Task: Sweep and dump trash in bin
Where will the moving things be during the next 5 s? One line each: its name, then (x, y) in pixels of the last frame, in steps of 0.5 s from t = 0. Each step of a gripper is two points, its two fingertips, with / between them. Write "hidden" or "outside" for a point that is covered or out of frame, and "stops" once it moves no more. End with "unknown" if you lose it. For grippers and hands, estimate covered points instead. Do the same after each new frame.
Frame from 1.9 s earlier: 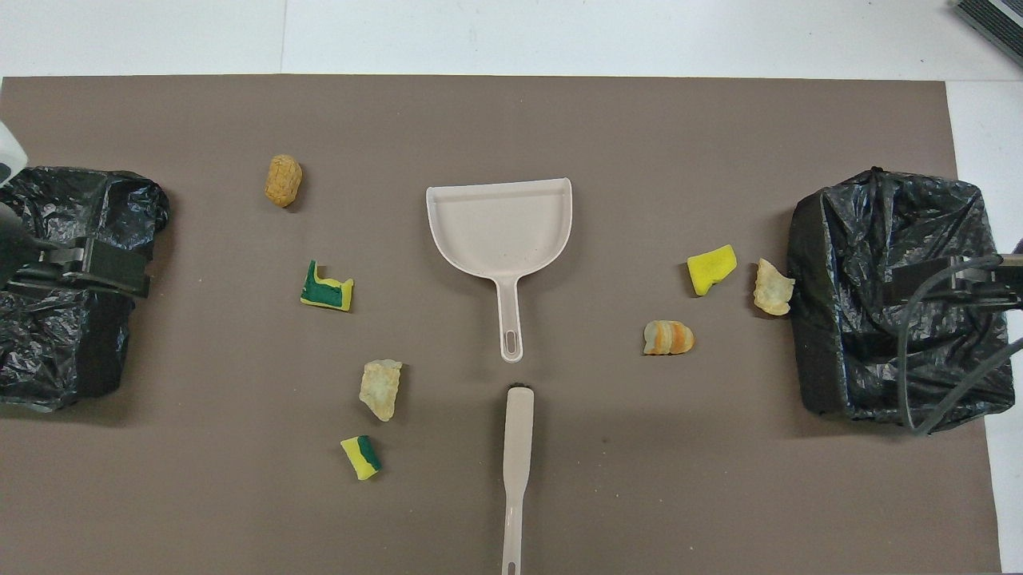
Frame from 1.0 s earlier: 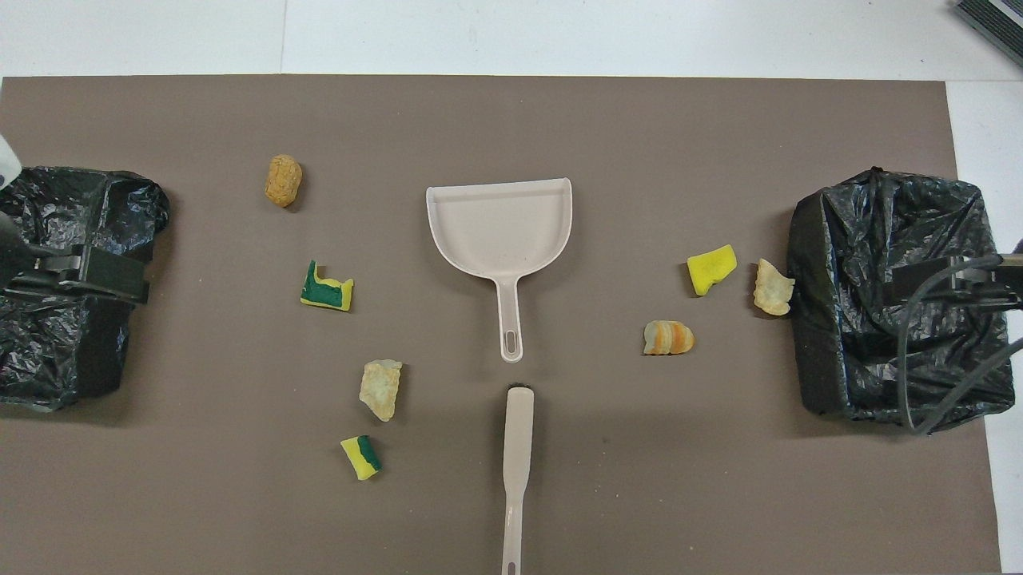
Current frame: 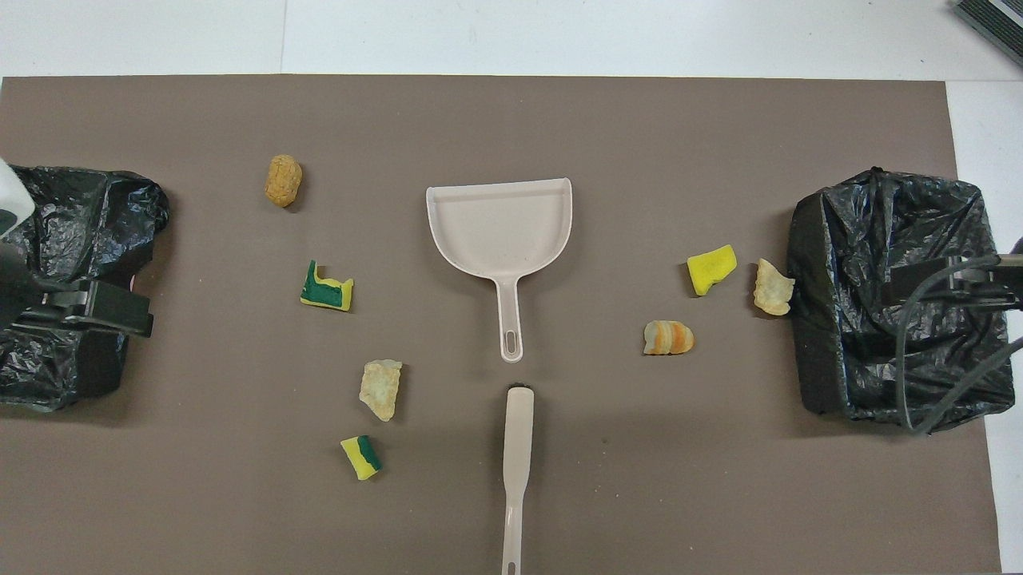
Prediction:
beige dustpan: (502, 240) (502, 240) (502, 240) (502, 240) (502, 240) (502, 240) (502, 240) (502, 240) (506, 240) (533, 225) (562, 231)
beige hand brush: (516, 474) (516, 474) (516, 474) (516, 474) (516, 474) (516, 474) (516, 474) (516, 474) (507, 475) (468, 477) (406, 467)
robot's left gripper: (157, 336)/(59, 334) (243, 363)/(154, 349) (349, 403)/(266, 387) (433, 452)/(354, 440) (499, 504)/(429, 493) (540, 537)/(476, 528) (546, 540)/(486, 531) (544, 537)/(487, 529) (520, 534)/(503, 532) (478, 529)/(460, 529) (420, 514)/(402, 517)
robot's right gripper: (979, 303)/(891, 296) (973, 302)/(885, 296) (896, 278)/(814, 278) (808, 261)/(734, 262) (707, 254)/(639, 259) (615, 268)/(551, 272) (537, 293)/(493, 298) (535, 304)/(498, 309) (524, 311)/(504, 313) (578, 293)/(558, 299) (648, 273)/(632, 286)

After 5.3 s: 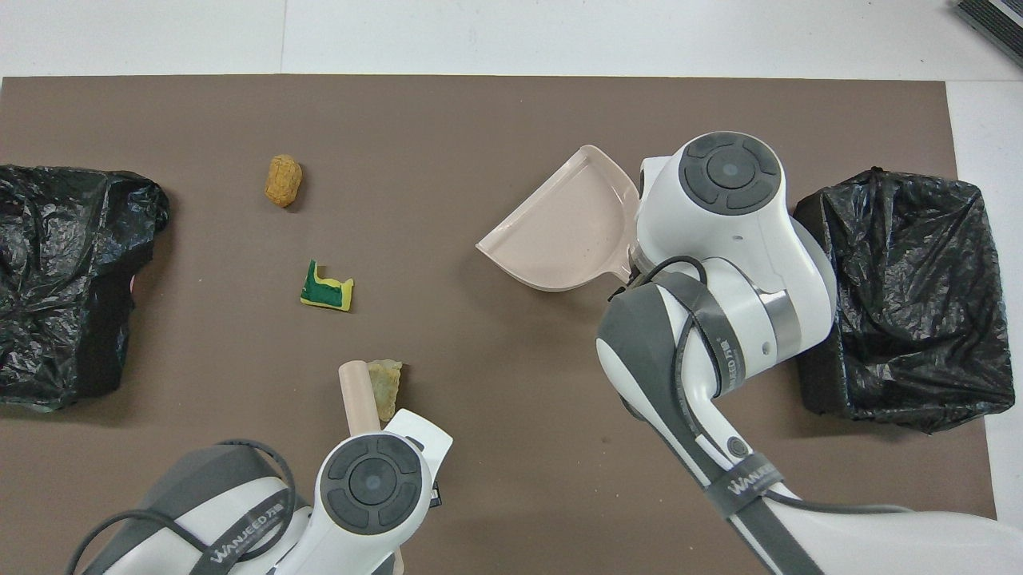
beige dustpan: (579, 235) (568, 287) (564, 327) (571, 332) (575, 335) (570, 336) (560, 338) (549, 341) stops
beige hand brush: (372, 462) (339, 471) (339, 492) (367, 488) (391, 476) (393, 446) (404, 426) (461, 427) (513, 413) (506, 434) (500, 488)
pale bread piece with striped crust: (380, 388) (380, 388) (380, 388) (380, 388) (382, 382) (399, 355) (427, 328) (463, 313) stops
small yellow and green sponge piece: hidden hidden hidden hidden (386, 435) (404, 405) (428, 387) (488, 390) (540, 373) (534, 386) (532, 409)
robot's left gripper: (391, 510)/(372, 515) (376, 508)/(359, 520) (380, 524)/(364, 537) (406, 519)/(392, 533) (431, 509)/(417, 522) (402, 467)/(386, 472) (410, 471)/(394, 471) (479, 478)/(462, 477) (520, 462)/(503, 461) (500, 495)/(482, 493) (500, 555)/(482, 551)
robot's right gripper: (651, 279)/(636, 294) (649, 311)/(640, 329) (651, 346)/(644, 366) (654, 342)/(649, 362) (659, 331)/(657, 352) (655, 329)/(654, 349) (646, 328)/(646, 347) (632, 330)/(632, 349) stops

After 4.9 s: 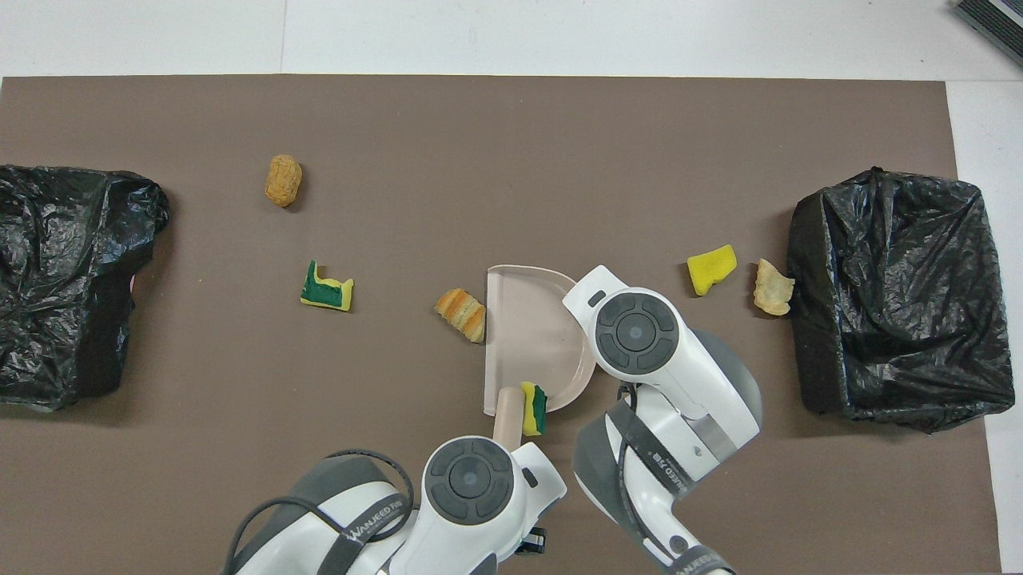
beige dustpan: (547, 342) (547, 342) (547, 340) (558, 330) (585, 321) (616, 328) (630, 354) (619, 401) (634, 421) (646, 428) (613, 474)
beige hand brush: (500, 482) (493, 505) (484, 503) (459, 477) (404, 428) (311, 358) (225, 286) (209, 230) (207, 192) (222, 193) (309, 242)
brown oval nugget: (283, 180) (283, 180) (283, 180) (283, 180) (283, 180) (283, 180) (283, 180) (283, 180) (283, 180) (286, 182) (362, 219)
small yellow and green sponge piece: (532, 407) (530, 434) (534, 459) (539, 465) (539, 465) (539, 465) (538, 467) (532, 475) (531, 478) (530, 478) (521, 479)
robot's left gripper: (502, 542)/(484, 539) outside (487, 567)/(469, 565) (472, 530)/(453, 530) (398, 462)/(379, 464) (309, 389)/(289, 391) (238, 344)/(219, 345) (215, 280)/(196, 280) (210, 238)/(192, 235) (241, 256)/(224, 252) (294, 287)/(279, 279)
robot's right gripper: (632, 330)/(631, 350) (632, 330)/(631, 350) (632, 330)/(631, 350) (642, 322)/(641, 342) (685, 312)/(684, 332) (723, 308)/(724, 329) (726, 334)/(727, 354) (714, 406)/(711, 427) (731, 431)/(727, 452) (742, 469)/(737, 491) (706, 525)/(695, 545)

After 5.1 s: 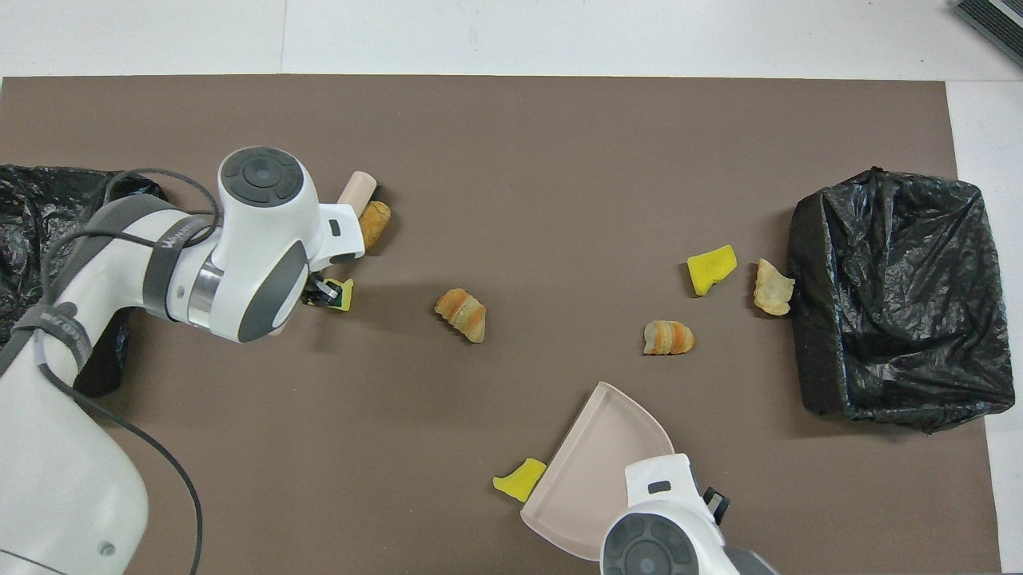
beige dustpan: (609, 479) (587, 459) (578, 404) (586, 387) (584, 384) (577, 386) (574, 385) stops
beige hand brush: (320, 248) (416, 315) (376, 312) (280, 288) (250, 303) (285, 335) (360, 371) (439, 407) (490, 431) (487, 414) (438, 368)
brown oval nugget: (371, 224) (475, 298) (472, 297) (472, 297) (472, 297) (472, 297) (478, 295) (488, 291) stops
notched green and yellow sponge piece: (326, 289) (326, 289) hidden (326, 289) (326, 289) (343, 293) (411, 316) (487, 344) (578, 399) stops
pale bread piece with striped crust: (460, 313) (487, 345) (483, 337) (483, 335) (483, 335) (483, 335) (495, 331) (515, 325) (566, 335) stops
small yellow and green sponge piece: (519, 479) (502, 441) (494, 386) (496, 386) (497, 388) (496, 392) (494, 392) (493, 391) hidden hidden (493, 392)
robot's left gripper: (306, 294)/(292, 286) (389, 357)/(377, 347) (364, 369)/(350, 358) (263, 335)/(246, 329) (238, 360)/(221, 356) (269, 387)/(253, 384) (363, 419)/(348, 414) (459, 470)/(443, 465) (497, 487)/(481, 483) (485, 461)/(468, 457) (445, 424)/(429, 421)
robot's right gripper: (704, 532)/(692, 552) (666, 524)/(652, 540) (652, 465)/(635, 480) (682, 438)/(668, 456) (676, 424)/(665, 442) (669, 424)/(659, 442) (664, 423)/(654, 441) (659, 421)/(649, 440) stops

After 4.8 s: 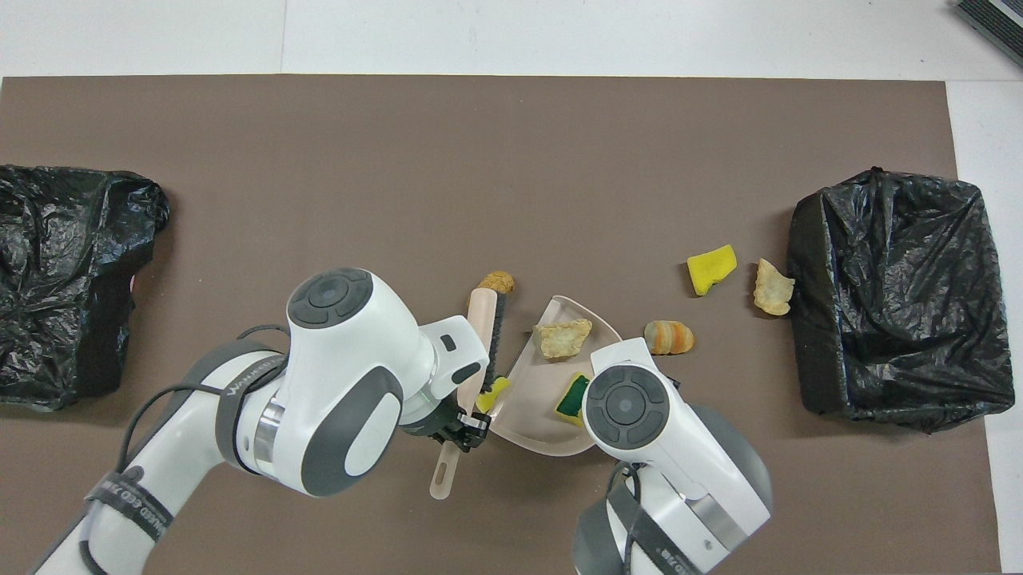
beige dustpan: (567, 382) (574, 379) (588, 374) (592, 376) (579, 379) (569, 380) (569, 380) (569, 380) (560, 371) (568, 328) (615, 313)
beige hand brush: (467, 387) (377, 328) (401, 319) (445, 338) (505, 376) (535, 396) (519, 391) (455, 391) (434, 417) (435, 490) (440, 505)
brown oval nugget: (489, 291) (489, 291) (489, 291) (504, 297) (546, 315) (570, 327) (562, 326) (558, 326) (548, 316) (552, 270) (590, 254)
notched green and yellow sponge piece: (575, 401) (586, 396) (601, 393) (610, 393) (597, 400) (581, 403) (578, 402) (577, 402) (570, 394) (578, 353) (622, 339)
pale bread piece with striped crust: (563, 337) (569, 334) (581, 329) (587, 331) (590, 349) (592, 360) (586, 356) (583, 355) (575, 344) (582, 302) (623, 284)
small yellow and green sponge piece: (492, 393) (494, 391) (499, 389) (504, 388) (513, 380) (529, 368) (533, 365) (534, 364) (525, 354) (529, 313) (568, 301)
robot's left gripper: (466, 441)/(450, 437) (379, 385)/(363, 383) (406, 366)/(391, 364) (447, 392)/(432, 388) (509, 433)/(495, 432) (541, 451)/(526, 450) (508, 441)/(492, 441) (444, 455)/(426, 453) (432, 520)/(413, 521) (448, 564)/(429, 565) outside
robot's right gripper: (656, 419)/(647, 437) (670, 411)/(661, 430) (693, 404)/(685, 424) (699, 409)/(691, 428) (680, 409)/(673, 428) (665, 409)/(658, 428) (665, 409)/(657, 428) (662, 405)/(654, 424) (648, 380)/(640, 399) (675, 355)/(666, 375) (771, 314)/(766, 337)

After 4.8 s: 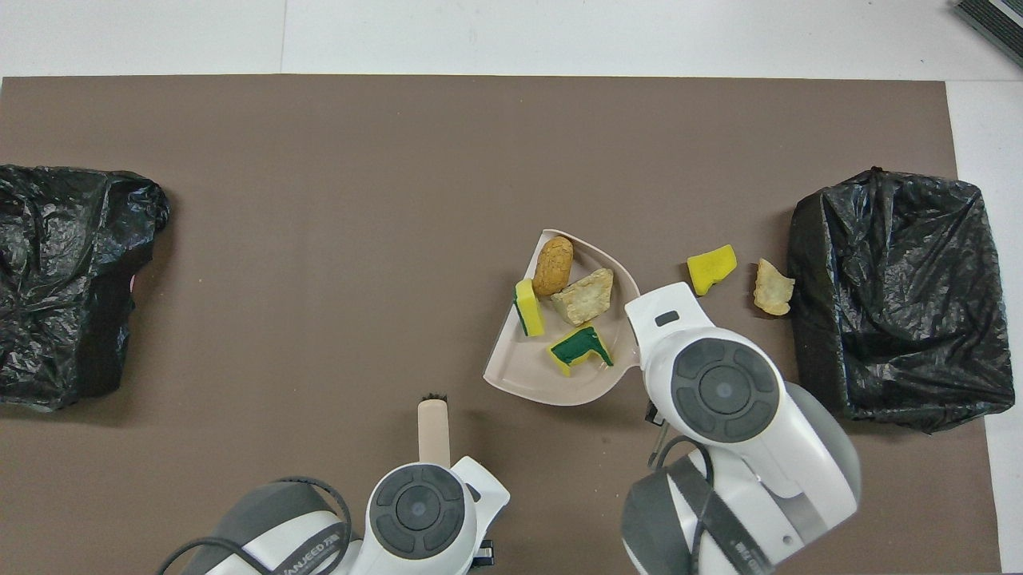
beige dustpan: (569, 323) (668, 302) (719, 298) (863, 314) (947, 316) (1002, 307) (1021, 301) (1021, 298) (1021, 292) stops
beige hand brush: (435, 498) (447, 513) (449, 519) (453, 521) (460, 525) stops
brown oval nugget: (553, 265) (633, 241) (672, 240) (811, 257) (893, 261) (959, 255) (936, 273) (891, 291) (881, 296) stops
notched green and yellow sponge piece: (579, 348) (674, 327) (723, 324) (867, 332) (955, 332) (1005, 331) (1021, 330) (1021, 328) (1021, 321) (1021, 316) (1021, 312)
pale bread piece with striped crust: (583, 297) (669, 269) (712, 264) (855, 273) (940, 273) (997, 276) (998, 267) (985, 258) (933, 256) (874, 254) (874, 254)
small yellow and green sponge piece: (529, 308) (615, 292) (658, 293) (803, 312) (888, 316) (950, 306) (948, 311) (922, 323) (914, 345) (911, 364) (911, 364)
robot's left gripper: (449, 570)/(431, 571) outside outside outside outside (440, 528)/(378, 540) (377, 475)/(310, 496) (320, 417)/(249, 427) (270, 317)/(193, 326) (222, 264)/(133, 263) (163, 289)/(61, 287)
robot's right gripper: (723, 332)/(715, 354) (832, 301)/(830, 325) (941, 304)/(945, 328) outside outside outside outside outside outside outside outside

